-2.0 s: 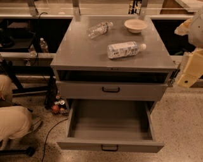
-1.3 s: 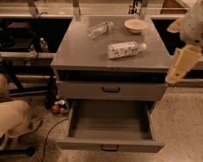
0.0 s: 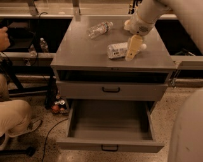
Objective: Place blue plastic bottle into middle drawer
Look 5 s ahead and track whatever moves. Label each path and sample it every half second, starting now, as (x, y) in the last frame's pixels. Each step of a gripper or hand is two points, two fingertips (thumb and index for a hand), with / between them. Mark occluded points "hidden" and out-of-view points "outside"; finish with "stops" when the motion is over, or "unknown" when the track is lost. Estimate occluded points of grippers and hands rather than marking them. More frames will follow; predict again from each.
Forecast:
blue-labeled plastic bottle: (126, 50) (126, 50) (126, 51) (127, 52) (128, 52) (133, 53) (137, 59) (133, 72) (128, 95) (120, 112) (119, 114)
robot gripper: (128, 60)/(125, 28) (124, 61)/(120, 33) (122, 61)/(118, 40) (121, 60)/(118, 47) (123, 59)/(121, 46) (128, 60)/(125, 46) (132, 67)/(128, 51) (128, 80)/(124, 63) (124, 102)/(120, 86) (115, 118)/(113, 104) (113, 120)/(111, 106)
human hand: (7, 29)/(8, 35) (9, 32)/(9, 38) (9, 34)/(8, 39) (7, 34)/(7, 40) outside outside outside outside outside outside outside

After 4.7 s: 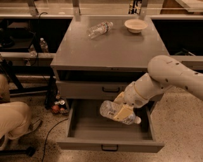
blue-labeled plastic bottle: (119, 113) (118, 115) (116, 117) (113, 120) (112, 121) (112, 120) (112, 122) (112, 125) (113, 127) stops
robot gripper: (114, 119)/(112, 105) (113, 121)/(111, 107) (111, 123)/(110, 110) (108, 125)/(108, 113) (106, 126)/(107, 114) (106, 125)/(107, 113) (105, 126)/(107, 115) (105, 128)/(108, 118) (105, 128)/(109, 120) stops

